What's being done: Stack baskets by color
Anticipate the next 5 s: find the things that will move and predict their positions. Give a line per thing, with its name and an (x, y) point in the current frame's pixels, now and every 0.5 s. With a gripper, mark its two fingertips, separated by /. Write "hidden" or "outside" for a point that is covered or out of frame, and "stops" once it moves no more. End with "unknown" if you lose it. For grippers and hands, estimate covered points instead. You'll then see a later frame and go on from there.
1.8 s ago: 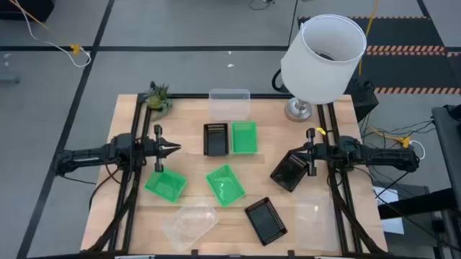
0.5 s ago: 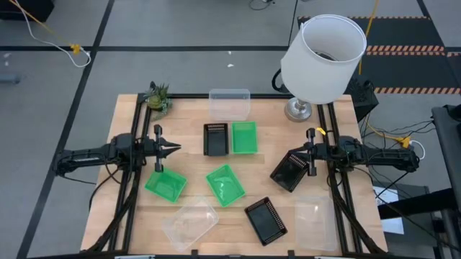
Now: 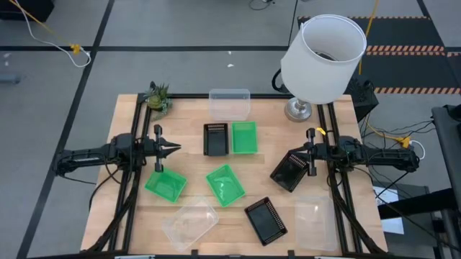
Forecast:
robot's left gripper: (181, 147)/(181, 148) (181, 147)/(181, 148) (181, 147)/(181, 148) (181, 147)/(181, 148) (181, 147)/(181, 148) (181, 147)/(181, 148) (181, 147)/(181, 148) (181, 147)/(181, 148) (179, 144)/(179, 145) (172, 135)/(172, 135) (192, 146)/(192, 146)
robot's right gripper: (288, 152)/(288, 152) (288, 152)/(288, 152) (288, 152)/(288, 152) (288, 152)/(288, 152) (288, 152)/(288, 152) (291, 149)/(291, 149) (293, 141)/(293, 141) (285, 141)/(285, 141) (279, 143)/(279, 143) (275, 145)/(275, 145) (269, 153)/(269, 153)

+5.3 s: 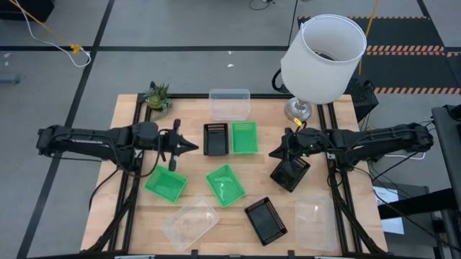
black plastic basket: (290, 171) (290, 171) (290, 171) (293, 171) (292, 169) (279, 168) (267, 167) (262, 167) stops
robot's left gripper: (199, 148)/(199, 148) (200, 148)/(200, 149) (200, 148)/(200, 149) (200, 148)/(200, 149) (200, 148)/(200, 149) (201, 144)/(201, 146) (207, 147)/(207, 150) (235, 160)/(232, 172) (249, 171)/(246, 179) (249, 169)/(246, 177) (248, 174)/(247, 176)
robot's right gripper: (269, 156)/(269, 156) (285, 183)/(285, 179) (299, 187)/(297, 181) (298, 185)/(297, 181) (296, 181)/(296, 180) (282, 175)/(282, 175) (271, 172)/(271, 172) stops

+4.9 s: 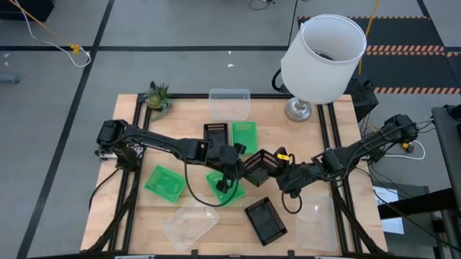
black plastic basket: (261, 168) (259, 163) (245, 152) (226, 147) (219, 142) (217, 137) stops
robot's left gripper: (248, 173)/(247, 176) (247, 174)/(246, 174) (236, 168)/(236, 168) (222, 162)/(222, 163) (217, 156)/(217, 157) (216, 151)/(216, 152) (214, 150)/(214, 152) (214, 150)/(214, 152) (215, 147)/(215, 154) (218, 142)/(219, 150) (214, 140)/(215, 147)
robot's right gripper: (267, 173)/(267, 173) (265, 174)/(264, 170) (269, 170)/(270, 160) (275, 166)/(276, 156) (275, 166)/(276, 156) (275, 166)/(276, 156) (275, 166)/(276, 156) (275, 166)/(276, 156) (270, 173)/(270, 162) (246, 187)/(244, 178) (238, 198)/(235, 189)

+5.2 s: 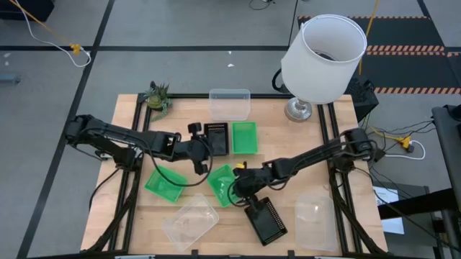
green plastic basket: (225, 185) (225, 185) (225, 184) (226, 185) (230, 184) (236, 177) (242, 154) (246, 140) (246, 136) stops
robot's right gripper: (236, 202)/(232, 194) (237, 201)/(234, 195) (236, 197)/(236, 197) (236, 197)/(236, 197) (239, 193)/(239, 193) (244, 186)/(244, 186) (252, 165)/(252, 165) (252, 143)/(252, 143) stops

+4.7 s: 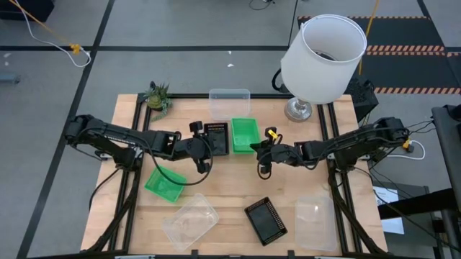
clear plastic container: (190, 223) (190, 223) (190, 223) (190, 223) (190, 223) (190, 223) (190, 223) (191, 224) (197, 223) (209, 197) (219, 144)
robot's left gripper: (216, 140)/(217, 147) (216, 140)/(217, 147) (216, 140)/(217, 147) (216, 140)/(217, 147) (216, 142)/(217, 148) (213, 173)/(212, 180) (208, 198)/(205, 204) (206, 194)/(204, 199) (203, 199)/(203, 199) (208, 164)/(208, 164) (209, 113)/(209, 114)
robot's right gripper: (251, 145)/(251, 145) (250, 144)/(251, 143) (250, 144)/(250, 144) (250, 148)/(250, 142) (249, 152)/(250, 144) (257, 170)/(256, 162) (260, 170)/(259, 161) (261, 170)/(260, 162) (261, 170)/(260, 161) (261, 155)/(262, 147) (261, 150)/(264, 142)

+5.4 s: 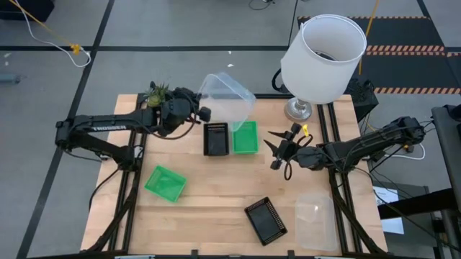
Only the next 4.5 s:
clear plastic container: (226, 101) (229, 101) (232, 101) (234, 101) (235, 103) (237, 104) (235, 104) (230, 106) (230, 112) (232, 118)
robot's left gripper: (202, 94)/(202, 94) (210, 96)/(210, 96) (212, 98)/(212, 98) (208, 96)/(209, 96) (210, 100)/(210, 100) (211, 101)/(212, 101) (210, 99)/(218, 104) (201, 91)/(210, 101) (212, 98)/(216, 110) (215, 98)/(219, 114)
robot's right gripper: (264, 139)/(268, 131) (263, 135)/(268, 128) (262, 122)/(268, 116) (254, 121)/(260, 113) (254, 112)/(260, 105) (259, 101)/(260, 101) (258, 97)/(258, 97) (251, 95)/(251, 95) (247, 99)/(247, 99) (249, 104)/(249, 104)

